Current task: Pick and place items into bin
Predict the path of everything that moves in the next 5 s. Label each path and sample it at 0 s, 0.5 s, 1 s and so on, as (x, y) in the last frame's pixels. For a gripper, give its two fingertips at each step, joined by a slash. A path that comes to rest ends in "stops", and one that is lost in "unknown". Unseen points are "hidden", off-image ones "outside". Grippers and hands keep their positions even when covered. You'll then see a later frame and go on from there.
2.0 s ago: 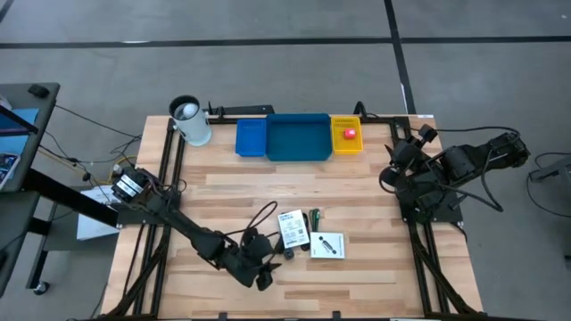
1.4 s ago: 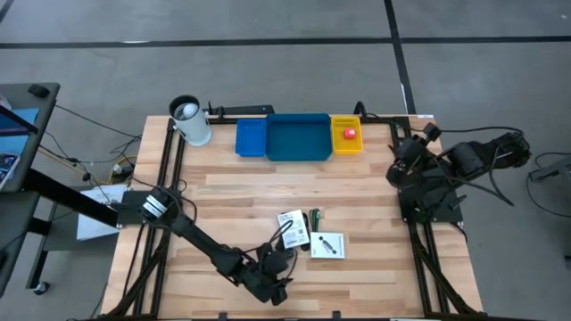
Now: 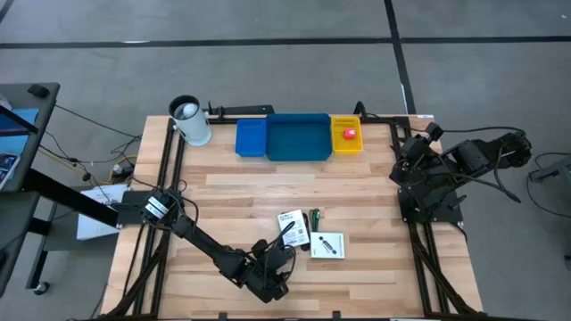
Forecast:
small black charger: (289, 253) (289, 253) (289, 253) (288, 252) (288, 252) (288, 252) (288, 252) (288, 252) (295, 257) (303, 262) (308, 266)
square white adapter box: (327, 245) (327, 245) (327, 245) (327, 245) (327, 245) (327, 245) (327, 245) (327, 245) (334, 245) (341, 244) (346, 243)

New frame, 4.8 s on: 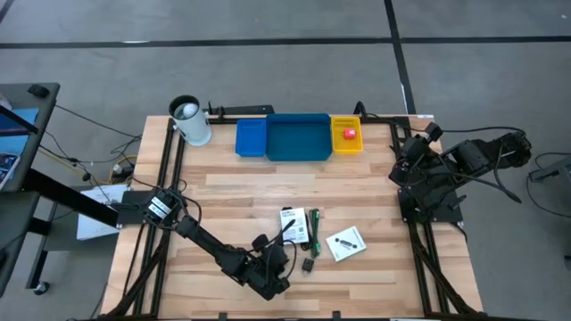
robot's left gripper: (287, 257)/(288, 259) (294, 268)/(295, 271) (296, 272)/(297, 274) (293, 273)/(294, 275) (276, 257)/(277, 259) (260, 241)/(261, 244) (256, 240)/(256, 243) (252, 236)/(252, 239) (260, 226)/(261, 229) stops
robot's right gripper: (390, 146)/(395, 139) (390, 146)/(395, 139) (390, 146)/(395, 139) (381, 172)/(383, 164) (363, 207)/(360, 199) (323, 226)/(321, 218) (327, 239)/(324, 229) (332, 242)/(322, 227) (334, 255)/(321, 246) (323, 263)/(309, 256) (319, 270)/(304, 263)

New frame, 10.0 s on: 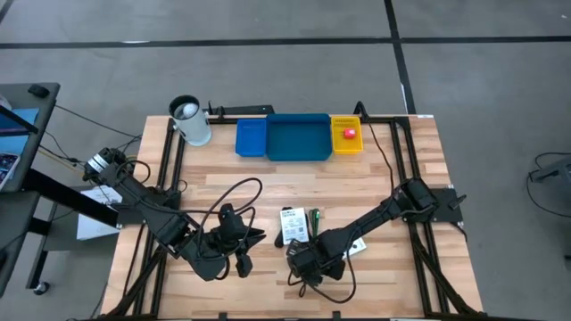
robot's left gripper: (264, 232)/(266, 234) (264, 232)/(266, 234) (264, 232)/(266, 235) (264, 232)/(265, 235) (264, 232)/(265, 235) (264, 233)/(265, 236) (261, 229)/(262, 232) (240, 204)/(241, 207) (229, 182)/(230, 185) stops
robot's right gripper: (317, 270)/(303, 263) (320, 275)/(305, 268) (317, 274)/(303, 267) (315, 272)/(305, 268) (317, 271)/(307, 267) (313, 270)/(304, 265) (320, 235)/(315, 228) (319, 194)/(316, 187) (331, 148)/(332, 141) (343, 132)/(345, 126) (342, 132)/(344, 125)

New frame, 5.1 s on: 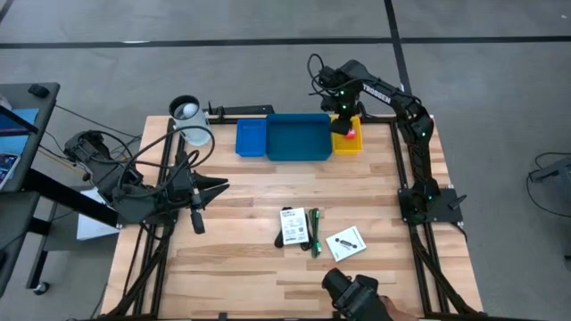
black camera: (356, 297) (357, 299) (382, 315) hidden hidden hidden hidden hidden hidden hidden hidden
robot's left gripper: (228, 180)/(229, 183) (228, 180)/(229, 183) (228, 179)/(229, 183) (228, 180)/(229, 183) (231, 191)/(231, 194) (232, 177)/(233, 179) (226, 183)/(227, 184) (222, 196)/(223, 197) (225, 202)/(226, 204) (244, 211)/(245, 213) (262, 220)/(263, 222)
robot's right gripper: (343, 132)/(345, 125) (342, 134)/(345, 125) (348, 123)/(352, 114) (345, 149)/(348, 139) (344, 189)/(349, 182) (326, 195)/(332, 190) (313, 208)/(318, 203) (303, 224)/(309, 218) (310, 229)/(316, 225) stops

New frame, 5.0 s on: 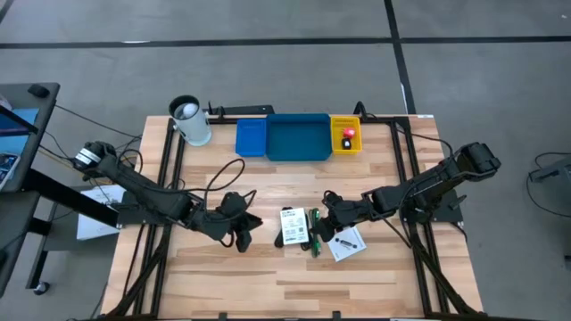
robot's left gripper: (262, 220)/(263, 222) (271, 222)/(271, 225) (248, 192)/(248, 195) (232, 196)/(231, 197) (233, 198)/(233, 199) (234, 198)/(234, 199) (237, 204)/(237, 206) (241, 209)/(242, 210) (245, 211)/(245, 212) (254, 226)/(254, 227) (264, 236)/(265, 238)

